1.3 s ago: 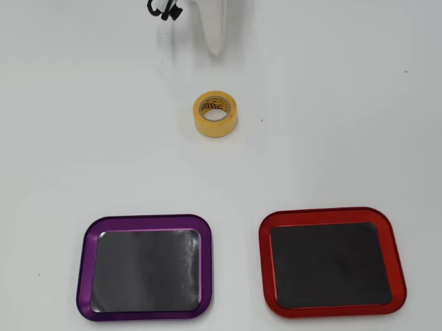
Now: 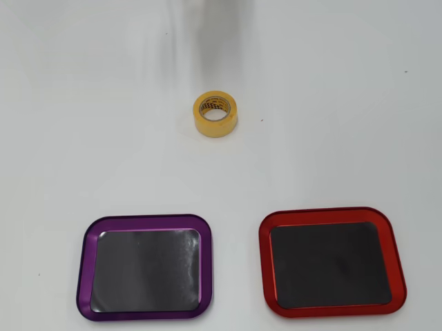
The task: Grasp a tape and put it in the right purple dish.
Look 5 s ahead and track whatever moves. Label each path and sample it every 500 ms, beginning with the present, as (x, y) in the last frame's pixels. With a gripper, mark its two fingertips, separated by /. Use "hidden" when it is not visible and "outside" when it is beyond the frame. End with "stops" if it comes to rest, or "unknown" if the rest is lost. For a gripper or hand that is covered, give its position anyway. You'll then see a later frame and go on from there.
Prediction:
yellow tape roll: (215, 114) (215, 114) (215, 114) (217, 109) (221, 98) (226, 86) (227, 84) (224, 84) (199, 88) (190, 142) (181, 195)
gripper: (195, 36)/(196, 37) (198, 69)/(200, 90) (215, 77)/(220, 98) (229, 92)/(237, 114) (223, 85)/(229, 108) (222, 67)/(229, 89) (221, 68)/(227, 85) (223, 81)/(229, 101) (195, 91)/(195, 94) (182, 88)/(182, 89) (169, 169)/(169, 171)

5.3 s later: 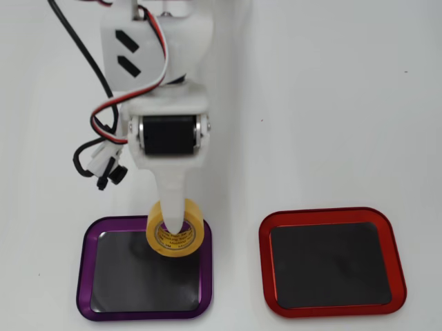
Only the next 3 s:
gripper: (171, 214)/(171, 216) (169, 224)/(170, 233) (146, 196)/(144, 215) (130, 78)/(121, 85) (162, 9)/(157, 21) (186, 47)/(184, 55) (194, 55)/(192, 62)

